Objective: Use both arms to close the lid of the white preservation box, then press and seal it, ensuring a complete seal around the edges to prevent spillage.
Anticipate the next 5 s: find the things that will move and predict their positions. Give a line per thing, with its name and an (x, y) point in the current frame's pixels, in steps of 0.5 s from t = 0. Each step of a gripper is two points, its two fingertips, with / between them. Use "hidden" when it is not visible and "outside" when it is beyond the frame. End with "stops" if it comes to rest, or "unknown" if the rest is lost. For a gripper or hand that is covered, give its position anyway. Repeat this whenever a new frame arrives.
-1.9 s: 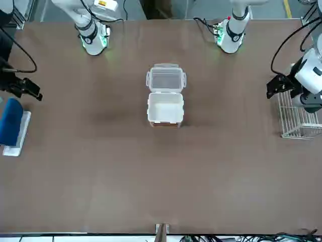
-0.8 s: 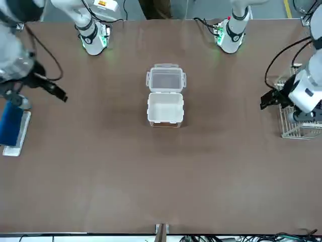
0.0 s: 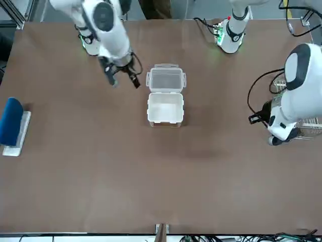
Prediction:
left gripper: (136, 88)/(140, 85) (159, 74)/(163, 73) (164, 72)/(168, 70) (166, 73)/(169, 72) (166, 74)/(169, 73) (165, 72)/(169, 71) (165, 72)/(168, 71) (164, 72)/(168, 71) (164, 73)/(168, 72) (165, 72)/(168, 71) (166, 69)/(169, 68)
right gripper: (249, 118)/(251, 124) (242, 126)/(246, 131) (235, 131)/(238, 135) (227, 133)/(230, 137) (223, 134)/(226, 138) (223, 134)/(226, 138) (224, 133)/(227, 137) stops

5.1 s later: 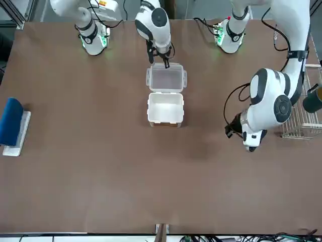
white translucent box lid: (167, 78) (167, 77) (167, 77) (167, 77) (166, 79) (166, 83) (166, 95) (166, 103) (166, 105) stops
left gripper: (166, 69)/(170, 68) (166, 68)/(170, 67) (166, 68)/(170, 67) (165, 69)/(170, 68) (163, 75)/(168, 74) (158, 89)/(163, 88) (150, 111)/(155, 110) (143, 123)/(149, 122) (162, 106)/(167, 105) (160, 116)/(165, 115) (160, 117)/(165, 117)
right gripper: (226, 134)/(229, 138) (224, 134)/(227, 138) (224, 134)/(227, 138) (225, 135)/(229, 139) (226, 135)/(230, 139) (228, 137)/(232, 141) (228, 138)/(231, 142) (224, 138)/(228, 142) (213, 128)/(216, 132) (204, 115)/(207, 119) (197, 112)/(200, 116)

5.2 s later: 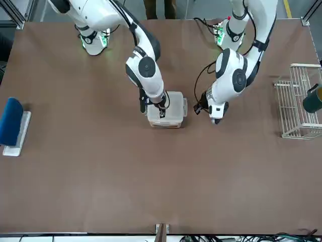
right gripper: (195, 111)/(197, 114) (190, 111)/(192, 114) (185, 110)/(188, 114) (185, 111)/(187, 115) (185, 112)/(187, 116) (185, 112)/(187, 116) (185, 112)/(187, 116) (184, 112)/(187, 116) (184, 112)/(187, 116) (184, 112)/(187, 116) (192, 111)/(194, 115)

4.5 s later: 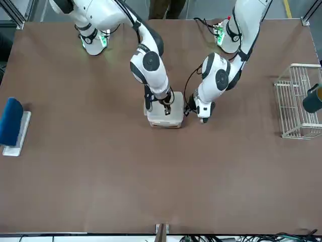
left gripper: (166, 115)/(170, 114) (164, 116)/(169, 115) (156, 118)/(161, 117) (141, 121)/(145, 119) (136, 118)/(139, 115) (140, 112)/(141, 109) (143, 108)/(145, 105) (145, 106)/(146, 103) stops
right gripper: (184, 112)/(187, 116) (192, 111)/(194, 115) (194, 112)/(197, 115) (180, 108)/(183, 111) (164, 106)/(168, 109) (155, 107)/(158, 111) (151, 107)/(155, 110) stops

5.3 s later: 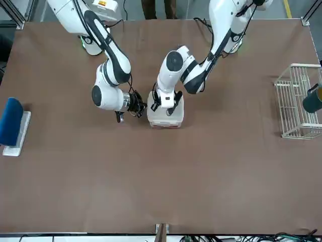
left gripper: (146, 107)/(147, 104) (147, 107)/(148, 105) (147, 107)/(148, 105) (147, 108)/(148, 105) (147, 108)/(148, 105) (143, 111)/(144, 107) (141, 124)/(143, 120) (147, 141)/(149, 136) (157, 139)/(159, 135) (166, 134)/(167, 130) (168, 132)/(169, 129)
right gripper: (151, 108)/(154, 111) (151, 108)/(154, 112) (151, 108)/(154, 112) (152, 110)/(155, 113) (153, 112)/(157, 115) (162, 113)/(165, 116) (169, 111)/(173, 114) (172, 107)/(175, 111) stops

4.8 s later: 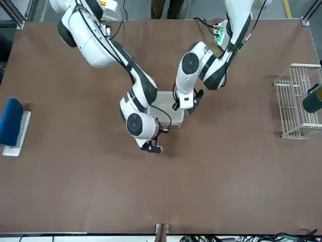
left gripper: (168, 133)/(169, 130) (169, 131)/(170, 128) (170, 130)/(171, 127) (170, 130)/(171, 126) (171, 130)/(171, 126) (171, 129)/(172, 126) (171, 129)/(172, 125) (171, 128)/(172, 125) (170, 128)/(171, 125) (167, 130)/(169, 126) (150, 133)/(152, 128)
right gripper: (173, 107)/(176, 111) (173, 107)/(176, 111) (173, 107)/(176, 111) (173, 107)/(176, 111) (173, 107)/(176, 111) (173, 107)/(176, 111) (173, 108)/(176, 111) (174, 109)/(177, 112) (179, 110)/(183, 114) (190, 113)/(195, 117) (215, 116)/(220, 120)

